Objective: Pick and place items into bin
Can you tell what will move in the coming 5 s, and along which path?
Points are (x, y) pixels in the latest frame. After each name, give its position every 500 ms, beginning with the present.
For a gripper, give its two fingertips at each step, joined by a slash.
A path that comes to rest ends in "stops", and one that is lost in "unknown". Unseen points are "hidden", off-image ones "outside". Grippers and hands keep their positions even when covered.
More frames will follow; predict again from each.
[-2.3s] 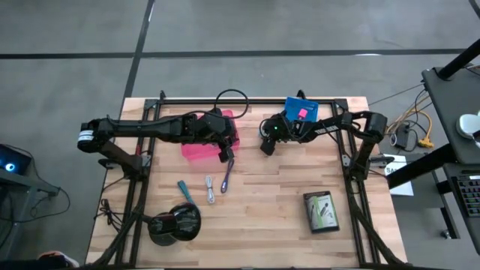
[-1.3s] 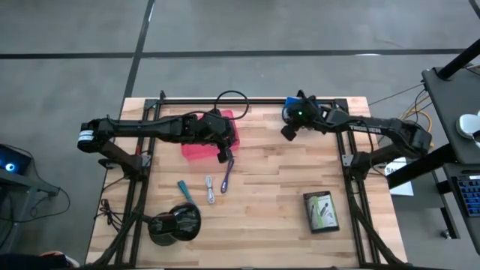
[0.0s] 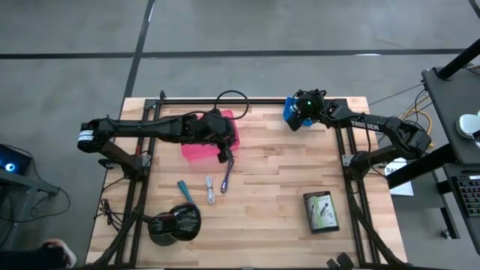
robot's left gripper: (235, 132)/(237, 138) (235, 132)/(237, 138) (235, 132)/(237, 138) (236, 131)/(238, 137) (240, 127)/(243, 132) (231, 143)/(235, 146) (233, 157)/(237, 161) (233, 161)/(237, 164) (231, 162)/(235, 165) (230, 164)/(234, 168) (233, 167)/(233, 167)
robot's right gripper: (292, 112)/(298, 107) (273, 128)/(273, 119) (279, 135)/(279, 126) (277, 137)/(277, 129) (272, 132)/(273, 123) stops

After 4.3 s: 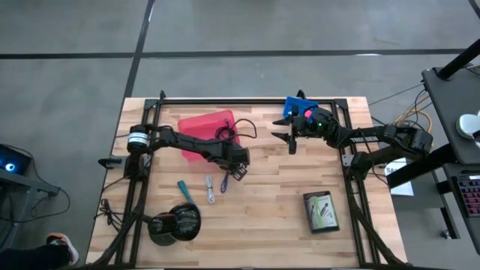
purple bundled cable: (227, 175) (229, 171) (232, 167) (232, 160) (227, 144) hidden hidden (215, 127) hidden hidden hidden
robot's left gripper: (230, 164)/(234, 167) (231, 165)/(233, 168) (238, 167)/(238, 167) (246, 157)/(246, 157) (236, 131)/(236, 131) (224, 122)/(224, 122) (218, 118)/(218, 118) (213, 118)/(213, 118) (210, 117)/(214, 121) (212, 116)/(216, 122) (234, 144)/(238, 149)

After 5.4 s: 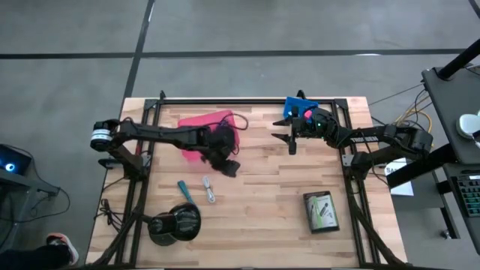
white bundled cable: (209, 190) (209, 190) (209, 190) (209, 190) (209, 190) (208, 190) (207, 188) (209, 173) (210, 159) (211, 151) hidden
robot's left gripper: (231, 173)/(235, 176) (207, 174)/(213, 176) (207, 173)/(213, 175) (208, 177)/(214, 179) (205, 180)/(211, 182) (204, 181)/(210, 184) (206, 181)/(210, 183) (218, 181)/(218, 181) (246, 170)/(246, 170) (229, 123)/(230, 124) (227, 126)/(227, 126)

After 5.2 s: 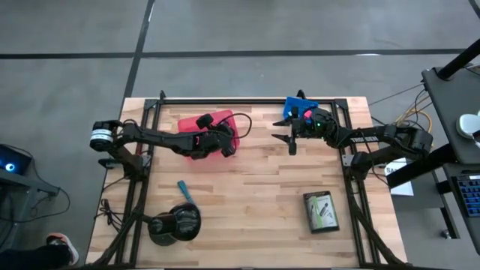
robot's left gripper: (226, 127)/(227, 127) (226, 124)/(228, 128) (244, 153)/(244, 158) (212, 184)/(216, 186) (197, 177)/(200, 179) (189, 186)/(190, 190) (193, 187)/(193, 191) (191, 191)/(190, 196) (199, 196)/(198, 200) (202, 197)/(201, 201) (210, 197)/(210, 202)

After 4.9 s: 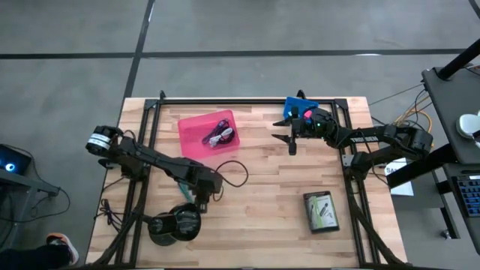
teal bundled cable: (187, 195) (189, 197) (189, 199) (190, 200) (193, 198) (205, 190) (228, 159) (214, 130) hidden hidden (213, 126)
robot's left gripper: (210, 197)/(210, 202) (204, 203)/(202, 211) (191, 198)/(189, 207) (193, 197)/(191, 205) (192, 198)/(191, 201) (209, 196)/(209, 197) (233, 155)/(233, 155) (215, 125)/(215, 125) (211, 121)/(215, 125) (252, 138)/(253, 146) (238, 136)/(239, 143)

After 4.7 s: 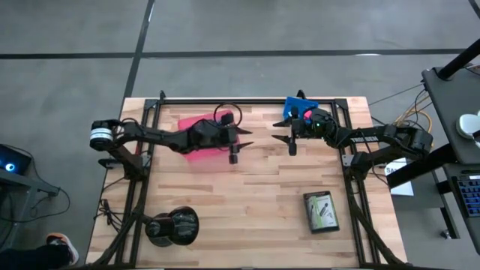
robot's left gripper: (252, 133)/(253, 141) (223, 141)/(225, 149) (200, 142)/(202, 150) (196, 146)/(198, 153) (192, 150)/(192, 155) (191, 158)/(191, 158) (192, 159)/(192, 159) (193, 160)/(193, 160) (191, 158)/(191, 159) stops
robot's right gripper: (271, 135)/(272, 126) (271, 135)/(272, 126) (271, 135)/(272, 126) (272, 138)/(273, 129) (272, 138)/(273, 129) (273, 147)/(273, 139) (266, 156)/(266, 152) (280, 163)/(280, 163) (297, 156)/(297, 156) (305, 149)/(305, 149) (303, 159)/(303, 159)

